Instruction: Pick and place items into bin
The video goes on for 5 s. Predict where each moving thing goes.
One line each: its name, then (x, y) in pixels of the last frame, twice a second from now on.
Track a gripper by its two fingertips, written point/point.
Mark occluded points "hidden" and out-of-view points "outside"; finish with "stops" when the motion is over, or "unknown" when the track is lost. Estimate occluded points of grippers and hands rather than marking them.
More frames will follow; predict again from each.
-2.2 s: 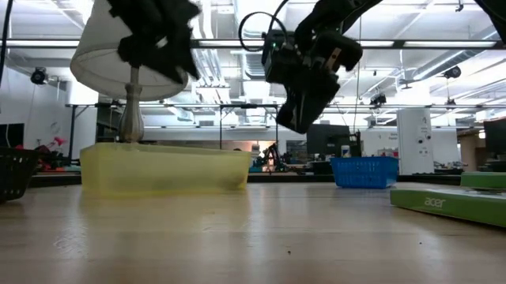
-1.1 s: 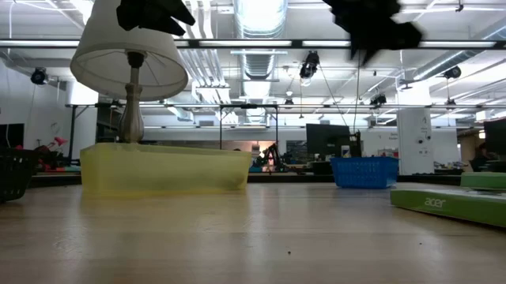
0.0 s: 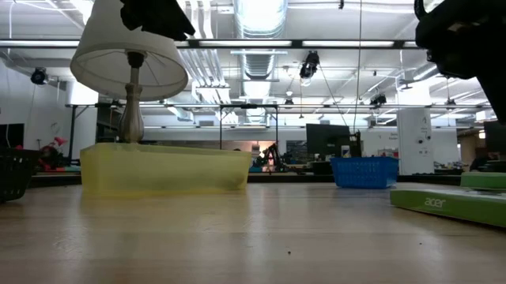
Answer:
small green and white box: (500, 181) (500, 181) (500, 181) (500, 181) (500, 181) (499, 182) (498, 182) (438, 149) (378, 116) (333, 92) (345, 105)
green and white Acer box: (473, 205) (473, 205) (473, 205) (473, 205) (473, 205) (463, 206) (459, 207) stops
robot's right gripper: outside outside outside outside outside outside outside outside (399, 114)/(400, 115) (339, 97)/(339, 98) (336, 100)/(336, 100)

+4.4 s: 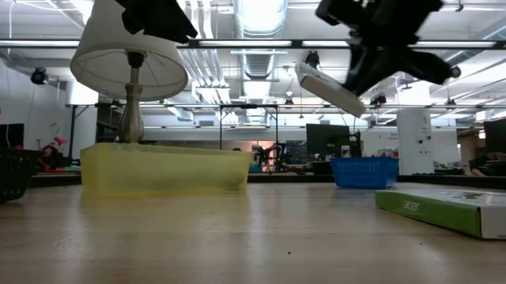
small green and white box: (330, 89) (343, 102) (355, 115) (361, 131) (362, 143) (361, 149) (362, 156) hidden hidden hidden hidden
robot's left gripper: (188, 36)/(195, 29) (188, 35)/(195, 28) (191, 29)/(198, 21) (196, 18)/(204, 7) (196, 20)/(205, 11) (195, 21)/(204, 12) (195, 21)/(204, 12) (195, 21)/(204, 12) (195, 21)/(204, 12) (195, 18)/(202, 11) (195, 17)/(202, 10)
robot's right gripper: (346, 99)/(347, 99) (331, 97)/(331, 97) (352, 114)/(352, 114) (354, 141)/(354, 141) (347, 140)/(346, 140) (342, 148)/(342, 148) (348, 153)/(345, 152) (352, 152)/(341, 150) (322, 113)/(320, 114) (311, 71)/(315, 77) (323, 41)/(330, 48)

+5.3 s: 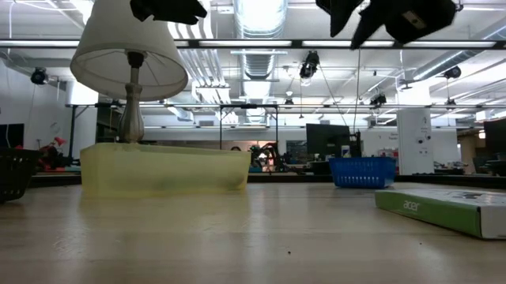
green and white Acer box: (457, 210) (457, 210) (457, 210) (459, 210) (463, 209) (461, 209) (454, 206) (440, 160) (417, 104) (362, 112) (346, 123)
robot's left gripper: (197, 16)/(203, 8) (198, 14)/(203, 8) (198, 14)/(203, 7) (198, 14)/(203, 7) (198, 14)/(203, 7) (198, 14)/(204, 8) (198, 14)/(204, 8) (198, 14)/(204, 7) (199, 14)/(204, 7) (195, 9)/(201, 1) outside
robot's right gripper: (337, 39)/(350, 50) (371, 132)/(415, 143) (358, 184)/(397, 190) (364, 185)/(392, 189) (386, 201)/(417, 204) (410, 222)/(433, 224) (431, 224)/(432, 224) (401, 145)/(401, 145) (382, 96)/(382, 96) (348, 108)/(348, 108) (354, 121)/(354, 121)

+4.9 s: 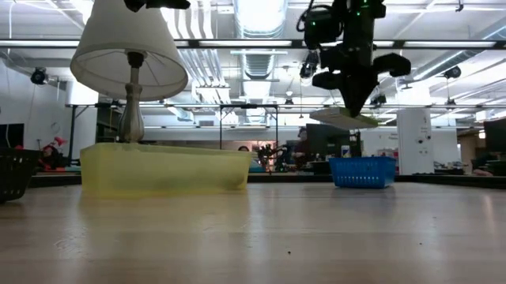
green and white Acer box: (345, 119) (353, 138) (362, 157) (363, 160) (360, 157) hidden hidden hidden hidden hidden hidden
robot's right gripper: (352, 118)/(352, 118) (371, 142)/(371, 142) (386, 155)/(386, 155) (384, 159)/(379, 159) (381, 151)/(367, 152) (371, 148)/(357, 148) (261, 86)/(263, 93) (248, 95)/(250, 93) (238, 32)/(242, 33) (238, 27)/(242, 30) (241, 38)/(245, 42)

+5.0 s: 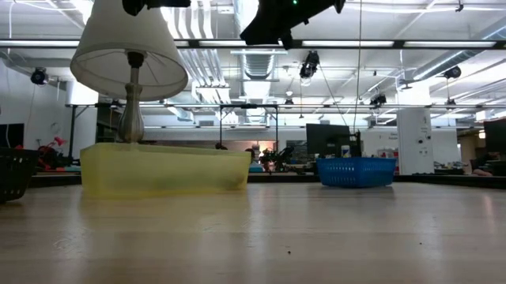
robot's left gripper: outside outside outside (248, 5)/outside (275, 31)/(291, 29) (275, 64)/(289, 70) (280, 83)/(286, 85) (243, 115)/(241, 119) (219, 131)/(220, 135) (211, 150)/(213, 154) (217, 148)/(219, 153)
robot's right gripper: (241, 38)/(245, 42) (235, 37)/(242, 45) (253, 37)/(259, 43) (296, 15)/(302, 21) outside (340, 5)/(345, 10) (338, 10)/(343, 14) (336, 27)/(343, 31) (332, 44)/(339, 49) (328, 44)/(335, 49) (329, 46)/(335, 50)

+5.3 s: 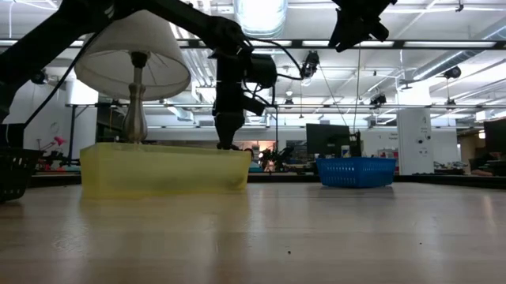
robot's left gripper: (226, 146)/(227, 151) (204, 144)/(204, 149) (189, 140)/(192, 146) (181, 133)/(188, 142) (171, 136)/(183, 146) (170, 138)/(185, 146) (165, 143)/(181, 150) (156, 149)/(172, 157) (164, 156)/(180, 162) (166, 159)/(182, 166) (167, 153)/(183, 159)
robot's right gripper: (329, 48)/(335, 52) (330, 49)/(335, 53) (330, 50)/(335, 53) (330, 50)/(335, 54) (330, 50)/(335, 54) (334, 54)/(339, 57) (339, 58)/(344, 60) (341, 59)/(346, 61) stops

